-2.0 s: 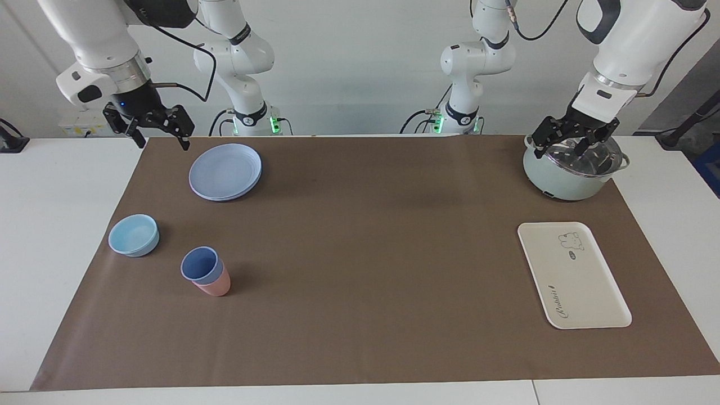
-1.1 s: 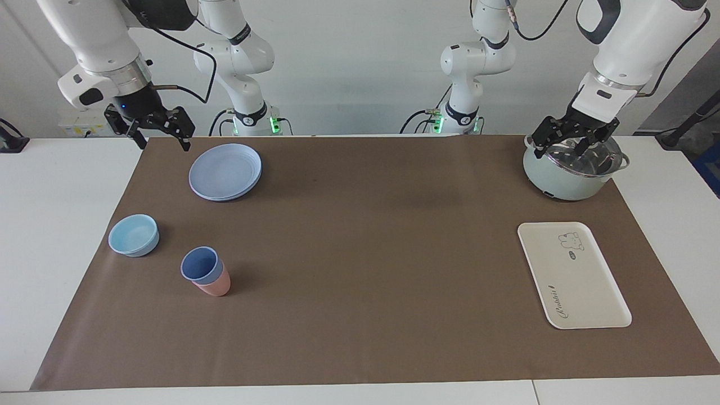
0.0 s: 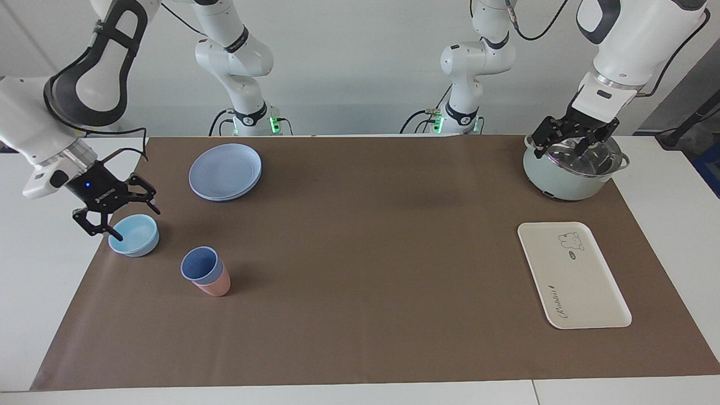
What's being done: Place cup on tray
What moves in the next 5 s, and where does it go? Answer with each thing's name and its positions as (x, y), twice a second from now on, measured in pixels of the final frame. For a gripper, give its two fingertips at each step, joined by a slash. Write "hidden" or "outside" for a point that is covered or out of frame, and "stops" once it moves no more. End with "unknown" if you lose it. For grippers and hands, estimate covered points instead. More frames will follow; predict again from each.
blue cup: (205, 269) (205, 269) (205, 269) (205, 269) (205, 269) (205, 269) (205, 270) (206, 271) (202, 269) (225, 252) (308, 227)
pink cup: (210, 277) (210, 277) (210, 277) (210, 277) (210, 277) (211, 277) (212, 278) (213, 277) (209, 276) (231, 257) (306, 229)
robot's left gripper: (540, 155)/(577, 153) (540, 155)/(577, 153) (540, 155)/(577, 153) (540, 155)/(577, 153) (540, 155)/(577, 153) (540, 155)/(577, 153) (540, 155)/(577, 153) (540, 155)/(577, 153) (543, 158)/(581, 156) (552, 160)/(589, 156) (517, 172)/(550, 175)
robot's right gripper: (122, 237)/(157, 213) (151, 265)/(180, 237) (174, 282)/(197, 253) (189, 286)/(211, 256) (195, 290)/(217, 259) (198, 293)/(220, 262) (206, 294)/(228, 264) (210, 293)/(229, 267) (204, 294)/(225, 267) (238, 269)/(264, 243) (310, 241)/(336, 220)

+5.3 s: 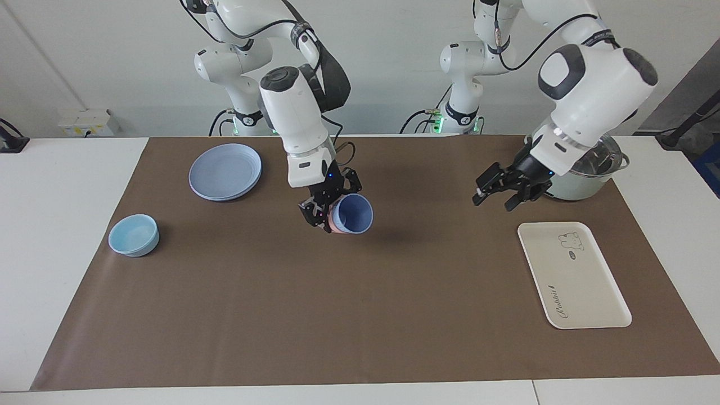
blue cup: (352, 214) (359, 208) (363, 205) (363, 205) (364, 204) (398, 215) (495, 246) (551, 253) (561, 259) (572, 264) (574, 266)
pink cup: (345, 215) (351, 209) (356, 206) (354, 207) (351, 206) (346, 210) (334, 218) (293, 238) (257, 256) (221, 274) (207, 280)
robot's left gripper: (479, 201)/(508, 207) (406, 217)/(431, 219) (369, 207)/(393, 209) (370, 206)/(375, 206) (372, 206)/(374, 206) (404, 212)/(405, 212) (509, 245)/(511, 244) (580, 251)/(582, 251) (600, 253)/(602, 252) (587, 263)/(589, 263) (586, 265)/(603, 263)
robot's right gripper: (328, 232)/(352, 212) (339, 222)/(360, 204) (339, 221)/(361, 203) (339, 221)/(361, 203) (338, 221)/(360, 204) (337, 223)/(359, 205) (322, 234)/(347, 216) (268, 259)/(295, 236) (208, 277)/(235, 252) (205, 294)/(229, 269) (201, 297)/(223, 272)

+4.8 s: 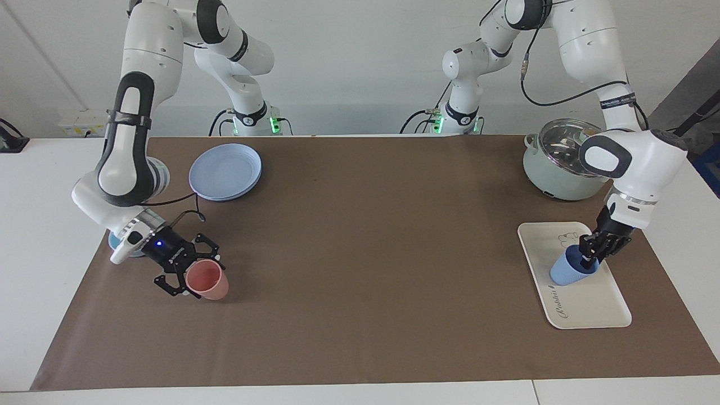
robot's left gripper: (586, 266)/(594, 265) (590, 249)/(620, 249) (539, 221)/(575, 218) (537, 180)/(576, 177) (536, 162)/(575, 158) (538, 149)/(575, 146) (543, 149)/(580, 145) (552, 144)/(589, 140) stops
robot's right gripper: (202, 297)/(224, 272) (203, 297)/(225, 272) (207, 296)/(228, 271) (204, 298)/(228, 269) (192, 286)/(220, 255) (166, 251)/(202, 225) (153, 211)/(197, 202) (130, 145)/(172, 146) (133, 143)/(176, 144) stops

